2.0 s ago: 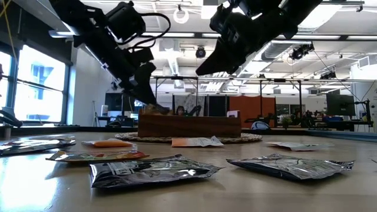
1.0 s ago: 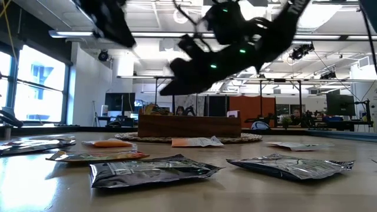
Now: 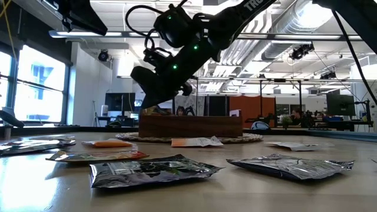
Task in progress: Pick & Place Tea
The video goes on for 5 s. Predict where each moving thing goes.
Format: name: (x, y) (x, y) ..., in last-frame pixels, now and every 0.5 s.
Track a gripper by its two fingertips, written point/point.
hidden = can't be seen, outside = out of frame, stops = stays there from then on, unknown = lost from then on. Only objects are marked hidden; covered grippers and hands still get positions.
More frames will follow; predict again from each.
robot's right gripper: (144, 108)/(144, 108) (139, 98)/(139, 98) (148, 111)/(148, 111) (149, 119)/(149, 119) (154, 113)/(154, 113) (156, 118)/(156, 118) (153, 99)/(153, 99) (156, 101)/(157, 102) (154, 103)/(155, 103) (156, 109)/(156, 109) (156, 110)/(156, 110)

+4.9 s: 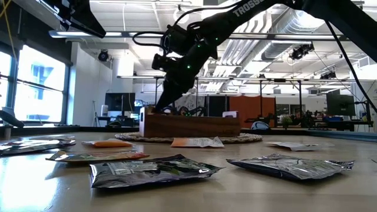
yellow tea packet: (158, 117) (160, 106) (158, 108) (157, 112) (157, 118) (158, 118) stops
robot's left gripper: (105, 36)/(107, 34) (105, 37)/(107, 35) (105, 37)/(107, 35) (104, 37)/(106, 35) (105, 37)/(106, 35) (104, 37)/(106, 36) (104, 37)/(106, 35) (88, 51)/(88, 49) (92, 49)/(92, 44) (44, 74)/(44, 74) (28, 53)/(28, 53)
robot's right gripper: (157, 110)/(157, 110) (159, 94)/(159, 94) (159, 96)/(158, 96) (157, 95)/(157, 94) (161, 95)/(160, 95) (157, 117)/(157, 117) (150, 108)/(150, 108) (152, 58)/(152, 58) (158, 42)/(158, 42) (157, 84)/(157, 84) (147, 63)/(147, 63)

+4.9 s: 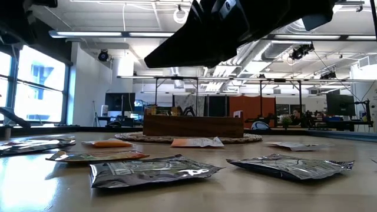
dark foil tea packet: (33, 147) (33, 147) (33, 147) (33, 147) (35, 147) (41, 147) (43, 147) (45, 147) (46, 147) (43, 148) (42, 148)
robot's left gripper: (32, 42)/(32, 42) (35, 67)/(29, 59) (51, 110)/(54, 94) (31, 147)/(41, 127) (28, 164)/(42, 144) (36, 179)/(52, 161) (62, 176)/(76, 160) (33, 183)/(50, 165) (44, 181)/(60, 165) (63, 177)/(68, 172) (90, 159)/(90, 159)
robot's right gripper: (147, 62)/(147, 62) (145, 67)/(146, 68) (153, 138)/(152, 137) (157, 144)/(156, 143) (151, 141)/(151, 140) (149, 155)/(149, 155) (139, 140)/(139, 140) (147, 162)/(147, 162) (145, 158)/(144, 158) (140, 151)/(140, 151) (138, 146)/(138, 146)

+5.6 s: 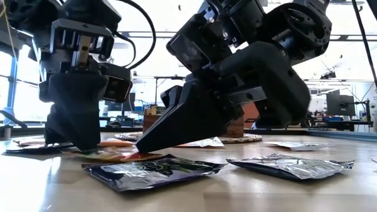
yellow and red tea packet: (112, 155) (114, 149) (117, 143) (124, 138) (153, 84) (160, 101) (156, 104) (155, 110) (155, 116) (154, 120) (154, 120)
robot's left gripper: (86, 164)/(90, 156) (90, 169)/(98, 152) (108, 163)/(111, 151) (114, 143)/(114, 143) (148, 87)/(148, 87) (158, 102)/(158, 102) (151, 106)/(151, 106) (154, 106)/(154, 107) (143, 89)/(144, 87) (117, 41)/(117, 34) (78, 89)/(73, 79)
robot's right gripper: (140, 147)/(140, 147) (142, 152)/(142, 152) (139, 149)/(139, 149) (144, 99)/(144, 99) (183, 45)/(183, 45) (194, 80)/(194, 80) (193, 80)/(193, 79) (193, 79)/(193, 79) (191, 77)/(191, 77) (188, 74)/(188, 74) (168, 36)/(168, 36)

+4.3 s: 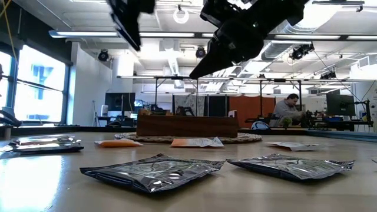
yellow and red tea packet: (44, 142) (44, 142) (44, 142) (44, 142) (64, 143) (79, 143) (78, 143) (78, 144) (89, 144) (99, 147) (102, 147)
dark foil tea packet: (46, 148) (46, 148) (46, 148) (46, 148) (45, 149) (44, 149) (45, 149) (47, 149) (37, 150) stops
orange tea packet: (118, 143) (118, 143) (118, 143) (118, 143) (127, 143) (135, 143) (137, 143) (137, 143) (140, 144) (146, 144) (147, 144)
robot's left gripper: (139, 51)/(140, 46) (85, 69)/(83, 59) (60, 119)/(55, 114) (74, 128)/(59, 128) (74, 143)/(56, 147) (95, 144)/(91, 143) (106, 125)/(99, 122) (92, 146)/(81, 147) (87, 152)/(80, 152) (91, 149)/(88, 144) (105, 124)/(100, 120)
robot's right gripper: (191, 77)/(191, 77) (174, 50)/(174, 50) (166, 30)/(166, 30) (167, 32)/(167, 32) (167, 34)/(167, 35) (167, 34)/(167, 34) (167, 34)/(167, 34) (126, 53)/(126, 53) (100, 111)/(100, 111) (122, 148)/(122, 148) (132, 158)/(132, 158)

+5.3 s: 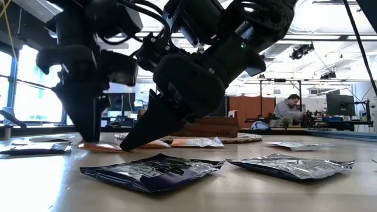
yellow and red tea packet: (103, 147) (102, 147) (106, 143) (126, 126) (145, 109) (157, 103) (157, 110) (157, 117) stops
orange tea packet: (147, 144) (147, 144) (148, 144) (151, 144) (154, 144) stops
robot's left gripper: (94, 144)/(89, 142) (91, 153)/(86, 150) (91, 151)/(91, 151) (97, 120)/(97, 120) (148, 84)/(148, 84) (151, 99)/(151, 99) (155, 99)/(154, 100) (152, 94)/(153, 95) (115, 58)/(118, 55) (110, 72)/(111, 67) (111, 75)/(112, 72)
robot's right gripper: (132, 159)/(132, 159) (132, 159)/(132, 159) (131, 157)/(131, 157) (148, 100)/(148, 100) (204, 70)/(204, 70) (222, 96)/(222, 96) (212, 95)/(212, 95) (211, 94)/(211, 94) (207, 93)/(207, 93) (176, 81)/(177, 83) (163, 67)/(166, 70)

